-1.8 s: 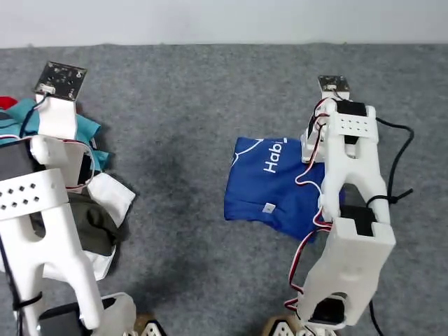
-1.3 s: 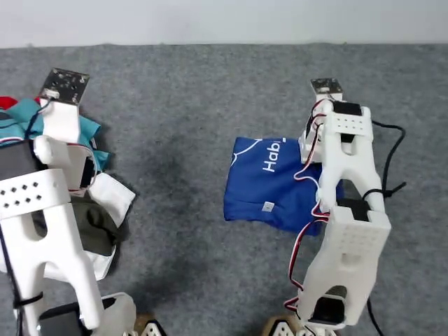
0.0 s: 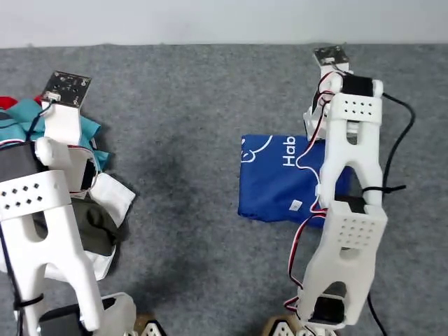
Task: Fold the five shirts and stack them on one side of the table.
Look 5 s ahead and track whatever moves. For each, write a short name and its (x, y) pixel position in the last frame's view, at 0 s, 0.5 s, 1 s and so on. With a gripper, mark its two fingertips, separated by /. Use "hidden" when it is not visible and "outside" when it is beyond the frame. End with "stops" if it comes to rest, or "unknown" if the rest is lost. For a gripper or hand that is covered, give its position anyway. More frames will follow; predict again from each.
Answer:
blue shirt with white print: (295, 179) (295, 179) (294, 180) (292, 183) (292, 183) (292, 183) (297, 178) (301, 172) (306, 166) (303, 164) (300, 161)
left gripper: (82, 174)/(75, 174) (82, 174)/(75, 174) (80, 174)/(73, 174) (69, 175)/(62, 175) stops
right gripper: (322, 140)/(328, 139) (302, 157)/(308, 155) (259, 191)/(264, 188) (250, 219)/(255, 216) (283, 192)/(288, 190) (302, 192)/(309, 191) (308, 181)/(315, 182) (315, 170)/(320, 172) (321, 160)/(325, 162) (311, 151)/(315, 154) (301, 143)/(306, 145)

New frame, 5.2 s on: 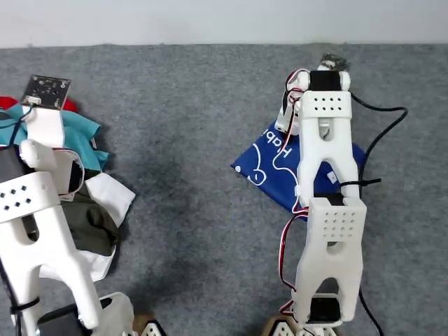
blue shirt with white print: (299, 160) (299, 160) (299, 160) (299, 160) (299, 160) (299, 160) (302, 159) (347, 173) (399, 191) (401, 192) (402, 193)
left gripper: (69, 175)/(62, 175) (69, 175)/(62, 175) (69, 175)/(62, 175) (70, 176)/(63, 176) (71, 178)/(64, 178) (71, 178)/(64, 178) (71, 178)/(64, 178) (71, 178)/(64, 178) (71, 179)/(64, 179) (71, 182)/(64, 182) (71, 184)/(63, 184)
right gripper: (297, 140)/(302, 141) (292, 135)/(298, 136) (287, 131)/(293, 130) (286, 134)/(291, 134) (287, 144)/(293, 146) (296, 157)/(302, 159) (309, 161)/(314, 163) (359, 171)/(364, 173) (411, 186)/(416, 188) (401, 189)/(406, 191) (391, 192)/(397, 194)

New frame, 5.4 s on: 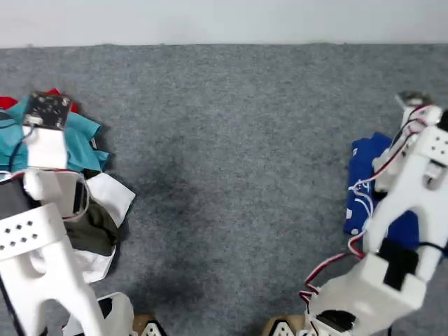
teal shirt: (48, 140) (48, 140) (48, 140) (50, 137) (52, 128) (158, 126) (199, 165) (193, 172) (188, 178) stops
left gripper: (71, 186)/(63, 186) (53, 173)/(36, 173) (42, 147)/(21, 147) (45, 132)/(33, 132) (49, 108)/(43, 108) (183, 110)/(178, 107) (183, 167)/(176, 161) (172, 180)/(158, 171) (164, 192)/(148, 182) (176, 188)/(171, 184) (199, 152)/(189, 146)
right gripper: (384, 195)/(389, 197) (373, 222)/(379, 223) (365, 237)/(370, 237) (363, 238)/(369, 238) (361, 239)/(367, 239) (356, 248)/(361, 247) (356, 248)/(361, 247) (344, 242)/(350, 242) (335, 238)/(340, 237) stops

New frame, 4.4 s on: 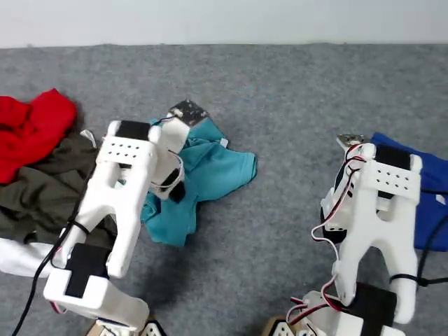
teal shirt: (189, 177) (190, 178) (190, 178) (190, 178) (189, 176) (188, 175) (179, 172) (169, 172) (159, 176) stops
left gripper: (171, 199)/(167, 195) (195, 147)/(189, 144) (215, 180)/(194, 165) (220, 228)/(207, 209) (215, 223)/(206, 211) (210, 217)/(206, 213) (141, 178)/(136, 175) (89, 161)/(84, 158) (68, 173)/(63, 172) (75, 177)/(69, 176) (80, 181)/(74, 180)
right gripper: (335, 238)/(340, 237) (335, 238)/(340, 237) (335, 238)/(340, 237) (335, 238)/(340, 237) (335, 238)/(340, 237) (335, 238)/(340, 237) (332, 220)/(340, 219) (305, 207)/(316, 202) (249, 198)/(263, 187) (226, 190)/(241, 178) (212, 185)/(225, 174)

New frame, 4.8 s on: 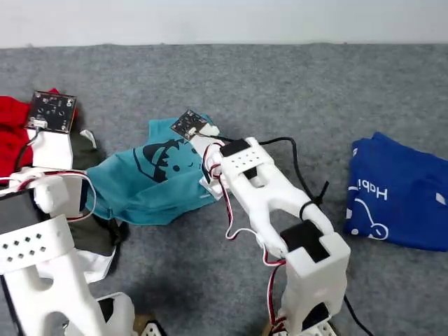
teal shirt: (162, 175) (162, 175) (161, 174) (166, 178) (172, 183) (178, 188) stops
left gripper: (78, 179)/(73, 178) (82, 184)/(76, 183) (85, 188)/(79, 187) (85, 189)/(80, 188) (85, 189)/(80, 188) (85, 189)/(80, 188) (87, 192)/(82, 190) (89, 194)/(84, 193) (89, 194)/(83, 192) (87, 191)/(82, 190) (87, 190)/(81, 188)
right gripper: (213, 185)/(228, 172) (210, 186)/(221, 177) (208, 187)/(214, 182) (219, 198)/(224, 193) (233, 210)/(239, 205) (248, 223)/(253, 217) (240, 226)/(249, 218) (231, 230)/(244, 218) (229, 214)/(239, 205) (231, 200)/(242, 192) (234, 214)/(246, 205)

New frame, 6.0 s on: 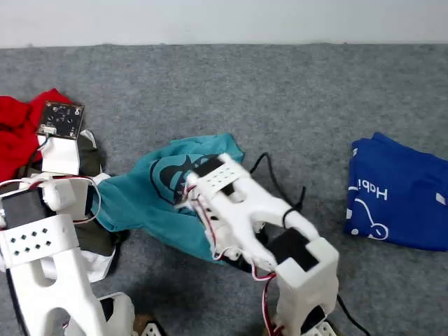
teal shirt: (182, 197) (169, 188) (157, 180) (149, 165) (158, 124) (177, 142) (197, 160) (217, 178) (220, 180) (222, 181) (224, 181)
left gripper: (87, 190)/(81, 188) (76, 173)/(70, 172) (65, 157)/(59, 156) (52, 127)/(47, 127) (35, 41)/(27, 42) (66, 63)/(59, 62) (97, 84)/(91, 82) (128, 106)/(123, 102) (139, 107)/(135, 103) (150, 107)/(146, 103) (157, 108)/(153, 104)
right gripper: (241, 265)/(248, 258) (241, 227)/(248, 220) (242, 189)/(247, 183) (252, 147)/(257, 142) (298, 92)/(305, 88) (307, 99)/(313, 95) (315, 105)/(321, 102) (324, 112)/(329, 108) (320, 118)/(324, 114) (315, 124)/(320, 120) (312, 127)/(317, 124)

